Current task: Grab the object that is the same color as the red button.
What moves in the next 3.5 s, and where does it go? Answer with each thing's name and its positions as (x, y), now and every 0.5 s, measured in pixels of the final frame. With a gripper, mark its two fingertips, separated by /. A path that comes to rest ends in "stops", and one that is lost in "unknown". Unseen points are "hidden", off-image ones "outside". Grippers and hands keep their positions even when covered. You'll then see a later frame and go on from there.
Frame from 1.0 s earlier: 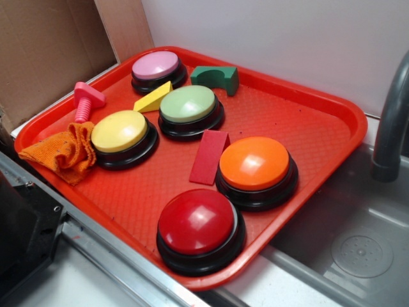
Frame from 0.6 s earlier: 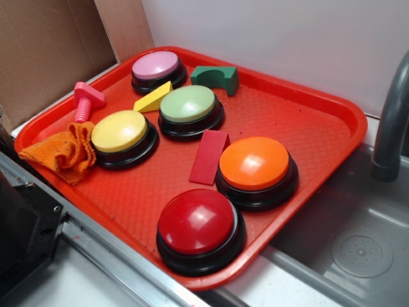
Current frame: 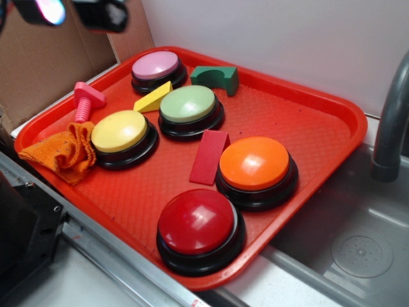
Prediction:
red wedge block: (209, 157) (209, 157) (209, 157) (209, 157) (209, 157) (204, 148) (182, 104) (153, 43)
robot's right gripper: (59, 20)/(110, 24) (137, 63)/(192, 56) (176, 105)/(228, 95) (191, 135)/(242, 126) (203, 158)/(252, 149) (205, 154)/(243, 148) (190, 105)/(227, 103) (163, 34)/(197, 35)

